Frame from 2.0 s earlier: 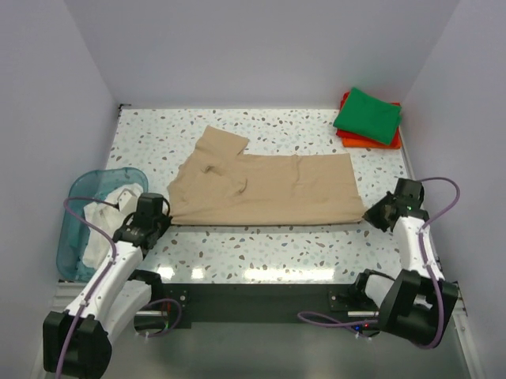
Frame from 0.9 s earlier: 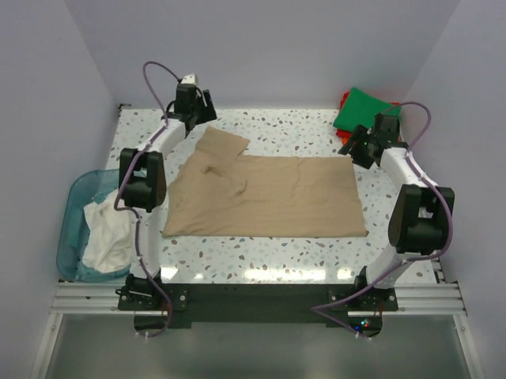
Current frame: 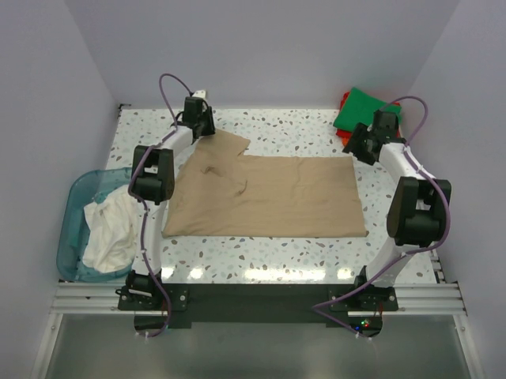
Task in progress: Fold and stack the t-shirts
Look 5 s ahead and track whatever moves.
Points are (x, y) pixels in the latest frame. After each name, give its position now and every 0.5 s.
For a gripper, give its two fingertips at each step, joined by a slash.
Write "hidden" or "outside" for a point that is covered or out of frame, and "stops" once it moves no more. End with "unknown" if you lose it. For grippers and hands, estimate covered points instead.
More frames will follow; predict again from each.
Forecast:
robot's left gripper: (208, 129)/(214, 128) (214, 128)/(214, 128) (215, 118)/(215, 118) (215, 117)/(215, 117) (215, 116)/(215, 116) (208, 106)/(208, 106) (201, 116)/(201, 116) (189, 144)/(189, 144) (179, 162)/(179, 162) (176, 174)/(176, 174) (173, 181)/(173, 181)
robot's right gripper: (345, 151)/(358, 158) (345, 156)/(359, 164) (347, 157)/(356, 162) (349, 156)/(353, 159) (351, 157)/(351, 157) (354, 158)/(354, 158) (361, 154)/(362, 154) (359, 172)/(359, 172) (364, 181)/(364, 181) (363, 191)/(363, 191) (363, 195)/(363, 195)

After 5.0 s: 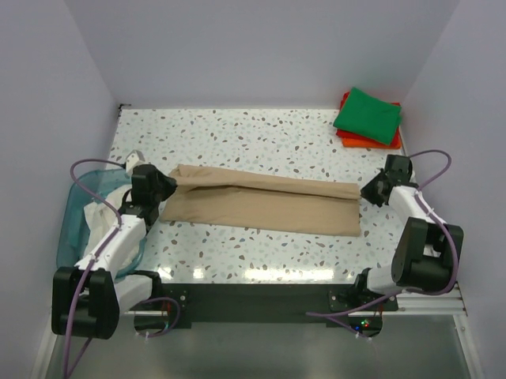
tan t-shirt: (260, 201) (260, 201) (260, 201) (260, 201) (259, 198) (239, 205) (231, 204) (229, 198) stops
robot's left gripper: (173, 181)/(173, 181) (169, 199)/(178, 190) (176, 188)/(184, 181) (188, 180)/(192, 177) (196, 164)/(199, 161) (204, 139)/(213, 133) (222, 126)/(234, 118) (209, 108)/(220, 102) (218, 142)/(229, 140) (214, 144)/(225, 143) (217, 146)/(225, 145)
robot's right gripper: (363, 195)/(363, 195) (358, 189)/(365, 197) (318, 184)/(327, 188) (316, 189)/(325, 192) (317, 197)/(326, 200) (277, 226)/(286, 229) (236, 241)/(246, 241) (256, 205)/(267, 205) (260, 203)/(271, 203) (265, 207)/(276, 207) (267, 208)/(278, 208)

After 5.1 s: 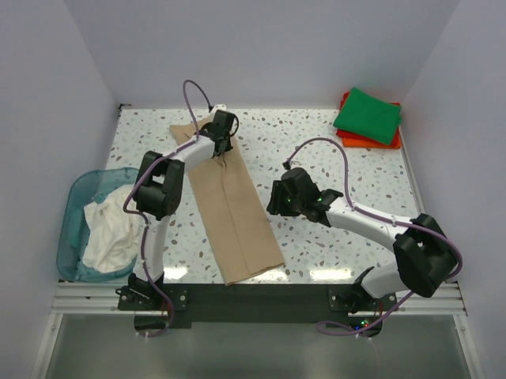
robot's left gripper: (219, 146)/(223, 145) (211, 154)/(211, 154) (202, 169)/(204, 167) (196, 173)/(202, 169) (211, 139)/(218, 136) (203, 155)/(209, 152) (191, 165)/(198, 161) (199, 186)/(209, 180) (203, 229)/(213, 224) (216, 269)/(227, 267) (219, 275)/(230, 273)
robot's right gripper: (268, 208)/(279, 209) (269, 210)/(280, 210) (269, 213)/(280, 213) (269, 213)/(280, 213) (269, 215)/(279, 215) (269, 215)/(280, 215) (269, 215)/(279, 215) (269, 232)/(281, 229) (274, 254)/(286, 249) (275, 259)/(287, 254) (274, 259)/(284, 255)

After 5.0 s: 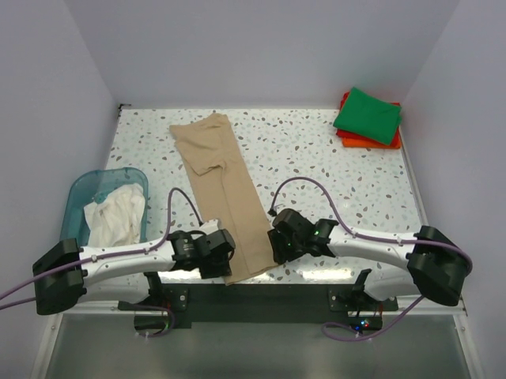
tan t-shirt: (229, 198) (229, 198) (229, 201) (227, 196) (222, 181) (220, 176) (219, 173) (219, 172) (220, 172) (225, 174) (236, 183)
robot's left gripper: (219, 275)/(230, 273) (224, 279)/(224, 279) (229, 283)/(229, 283) (229, 266)/(229, 266) (207, 212)/(207, 212) (194, 197)/(194, 197) (192, 190)/(196, 187) (197, 178)/(198, 177) (203, 184)/(203, 184) (204, 179)/(204, 178) (217, 195)/(219, 194)
robot's right gripper: (274, 259)/(284, 255) (280, 258)/(281, 258) (286, 261)/(287, 261) (277, 247)/(277, 247) (253, 196)/(253, 196) (244, 172)/(245, 172) (243, 166)/(247, 167) (247, 167)/(255, 167) (235, 169)/(243, 168) (243, 176)/(251, 175) (260, 196)/(268, 196)

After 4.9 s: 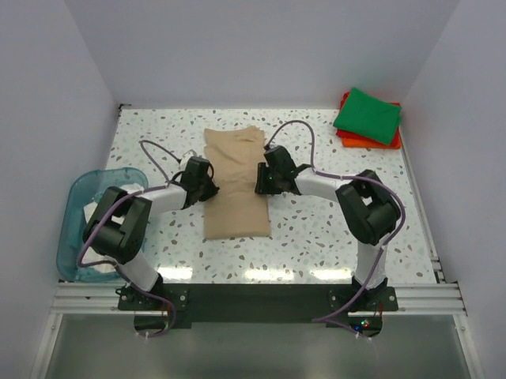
tan t-shirt: (236, 182) (237, 186) (239, 189) (239, 189) (239, 189) (241, 193) (246, 193) (244, 182) (244, 174) (243, 166) (243, 166)
robot's left gripper: (216, 191)/(216, 191) (206, 195)/(217, 189) (199, 238)/(209, 231) (205, 244)/(213, 239) (212, 245)/(214, 243) (217, 253)/(217, 253) (221, 228)/(221, 228) (220, 186)/(220, 186) (221, 151)/(221, 151) (209, 148)/(217, 140) (219, 135)/(221, 134)
robot's right gripper: (256, 191)/(264, 191) (270, 205)/(283, 205) (272, 238)/(284, 239) (269, 238)/(279, 240) (268, 239)/(271, 241) (276, 243)/(276, 243) (282, 231)/(282, 231) (273, 182)/(273, 182) (264, 144)/(264, 144) (256, 136)/(266, 139) (277, 146)/(281, 148)

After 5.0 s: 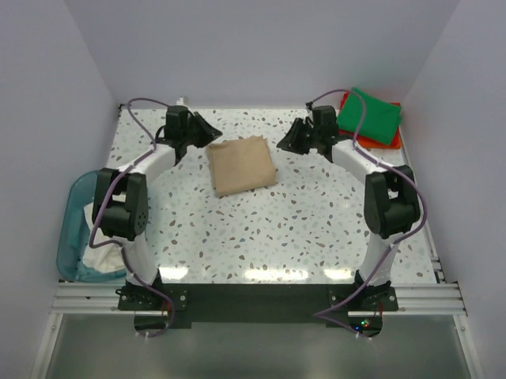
tan t-shirt: (243, 166) (243, 166) (244, 166) (244, 166) (244, 166) (244, 166) (264, 162) (292, 150) (319, 130) (340, 108) (348, 98)
robot's left gripper: (219, 135)/(221, 134) (231, 150)/(231, 150) (216, 148)/(217, 147) (235, 147)/(238, 146) (251, 182)/(253, 181) (251, 182)/(253, 181) (244, 175)/(246, 174) (234, 171)/(236, 171) (227, 169)/(229, 169) (222, 173)/(223, 173) (221, 177)/(223, 177)
robot's right gripper: (277, 146)/(281, 148) (262, 169)/(264, 170) (263, 169)/(268, 173) (270, 147)/(283, 152) (266, 151)/(279, 155) (255, 159)/(263, 161) (272, 160)/(273, 160) (314, 134)/(315, 134) (327, 111)/(327, 111) (347, 92)/(347, 91) (354, 81)/(355, 81)

